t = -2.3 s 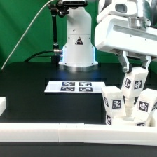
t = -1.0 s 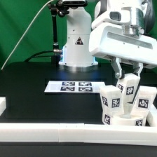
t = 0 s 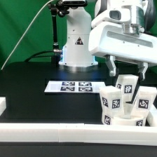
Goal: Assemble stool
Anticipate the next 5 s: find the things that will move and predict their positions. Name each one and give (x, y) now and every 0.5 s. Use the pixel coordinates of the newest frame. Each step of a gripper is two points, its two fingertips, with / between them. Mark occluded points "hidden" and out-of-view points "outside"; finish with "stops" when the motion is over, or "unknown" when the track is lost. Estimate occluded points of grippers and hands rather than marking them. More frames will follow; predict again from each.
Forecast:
gripper: (119, 75)/(140, 78) (122, 64)/(144, 67) (117, 64)/(139, 66) (116, 63)/(139, 63) (119, 66)/(140, 66) (123, 69)/(135, 70) (130, 70)/(131, 71) (132, 72)/(124, 72) (132, 80)/(119, 78) (129, 80)/(122, 79) (128, 80)/(123, 79)

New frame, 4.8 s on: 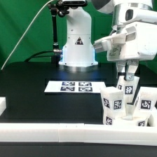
white stool leg: (127, 93) (125, 93) (122, 93) (120, 93) (118, 93) (113, 93) (111, 93) (114, 92) (118, 92) stops
white stool leg: (114, 104) (106, 102) (98, 100) (89, 96) (91, 93) (92, 92) (94, 91) (98, 91) (101, 90) stops
white stool leg: (145, 105) (137, 105) (126, 105) (110, 104) (103, 103) (94, 102) (93, 101) (96, 100) (99, 99) stops
round white stool seat: (125, 118) (121, 117) (114, 116) (104, 115) (103, 113) (100, 112) (101, 112) (105, 111) (107, 111) stops
gripper: (129, 80)/(123, 79) (125, 80)/(126, 80) (122, 80)/(128, 80) (113, 80)/(125, 80) (111, 80)/(125, 80) (104, 81)/(118, 80) (112, 82)/(126, 81) (113, 82)/(123, 81) (117, 81)/(137, 80) (117, 79)/(139, 78) (117, 78)/(139, 76)

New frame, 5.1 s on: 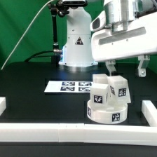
gripper: (118, 76)/(140, 74) (119, 70)/(141, 67) (112, 71)/(138, 69) (107, 70)/(132, 69) (107, 69)/(135, 67) (111, 71)/(137, 67) (111, 72)/(131, 67) (120, 73)/(130, 67) (120, 74)/(120, 68) (122, 81)/(114, 73) (120, 86)/(115, 78)

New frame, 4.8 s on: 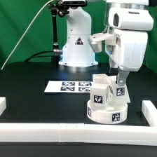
white stool leg: (118, 92) (118, 92) (117, 93) (119, 93) (120, 93) (119, 93) (118, 93) (119, 93) (120, 94) (121, 95) (122, 95)
white stool leg: (101, 90) (101, 90) (102, 90) (103, 90) (104, 90) (105, 90) (104, 90) (103, 90) stops
white stool leg: (99, 99) (100, 99) (98, 99) (98, 99) (95, 98) (93, 98) (92, 97) (92, 97) (93, 97) (94, 98) (95, 98)
round white stool seat: (107, 111) (108, 111) (107, 111) (107, 112) (106, 112) (105, 111) (104, 111) (104, 110) (104, 110) (105, 111) (105, 111)
gripper: (120, 84)/(114, 76) (120, 84)/(117, 79) (118, 84)/(118, 80) (115, 83)/(123, 81) (114, 83)/(125, 82) (112, 82)/(126, 83) (114, 82)/(127, 84) (116, 81)/(127, 85) (119, 82)/(122, 85) (123, 82)/(121, 86) (127, 78)/(126, 84)

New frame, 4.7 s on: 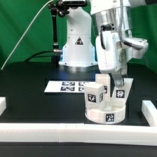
gripper: (124, 82)/(121, 86) (130, 73)/(131, 79) (124, 75)/(137, 79) (120, 76)/(146, 77) (116, 78)/(145, 76) (115, 80)/(142, 76) (115, 82)/(133, 77) (114, 87)/(126, 81) (116, 86)/(123, 83) (114, 86)/(125, 84) (112, 85)/(127, 85)

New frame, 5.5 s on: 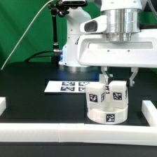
white stool leg: (119, 96) (119, 96) (120, 96) (122, 96) (123, 96) (124, 96) (126, 96) stops
white stool leg: (106, 90) (108, 90) (109, 90) (111, 90) (113, 90) stops
white stool leg: (96, 98) (97, 98) (98, 98) (100, 98) (102, 98) (103, 98) (105, 99) stops
round white stool seat: (108, 111) (109, 111) (110, 111) (112, 112) (114, 112) (114, 112) stops
gripper: (113, 85)/(127, 85) (115, 84)/(128, 86) (119, 84)/(126, 86) (125, 84)/(129, 87) (128, 84)/(126, 88) (133, 85)/(125, 88) (142, 71)/(134, 78) (139, 68)/(141, 73) (132, 70)/(151, 72) (126, 71)/(154, 72) (125, 71)/(154, 70)

